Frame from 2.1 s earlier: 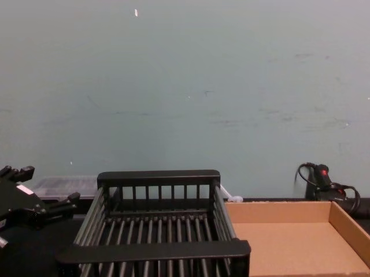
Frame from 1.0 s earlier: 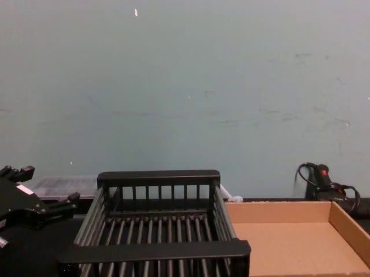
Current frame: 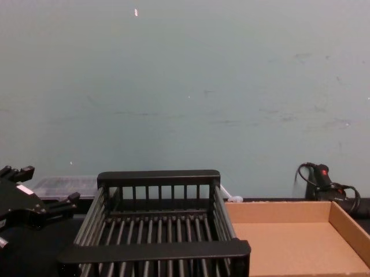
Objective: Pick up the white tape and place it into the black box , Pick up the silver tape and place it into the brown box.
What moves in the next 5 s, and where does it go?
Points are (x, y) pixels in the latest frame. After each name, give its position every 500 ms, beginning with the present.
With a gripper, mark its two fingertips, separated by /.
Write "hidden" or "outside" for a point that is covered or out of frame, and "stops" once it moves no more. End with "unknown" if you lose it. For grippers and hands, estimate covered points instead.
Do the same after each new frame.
white tape roll: hidden hidden hidden (367, 276) (343, 251) (311, 223) (271, 205) (233, 199) (203, 197) (195, 213) (193, 233)
right gripper: outside outside outside outside (355, 224)/(350, 228) (326, 201)/(322, 205) (286, 183)/(281, 187) (247, 176)/(241, 180) (217, 174)/(212, 178) (211, 172)/(202, 179) (210, 170)/(197, 181)

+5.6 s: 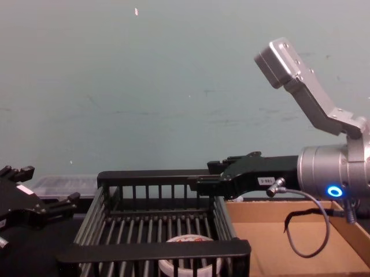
right gripper: (209, 168)/(190, 183) (216, 164)/(186, 187) (225, 161)/(193, 184) (253, 158)/(219, 183) (293, 181)/(264, 213) (303, 237)/(276, 276) (302, 265)/(281, 276) outside outside outside outside

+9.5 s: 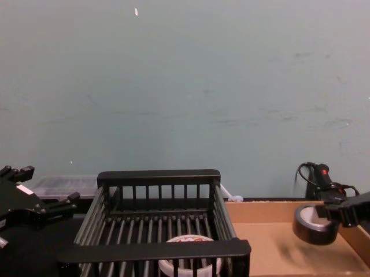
silver tape roll: (316, 224) (314, 243) (313, 251) stops
right gripper: (325, 207)/(317, 211) (326, 206)/(315, 212) (329, 203)/(312, 212) (333, 197)/(308, 211) (347, 193)/(325, 203) (349, 207)/(346, 217) (345, 216)/(352, 229) stops

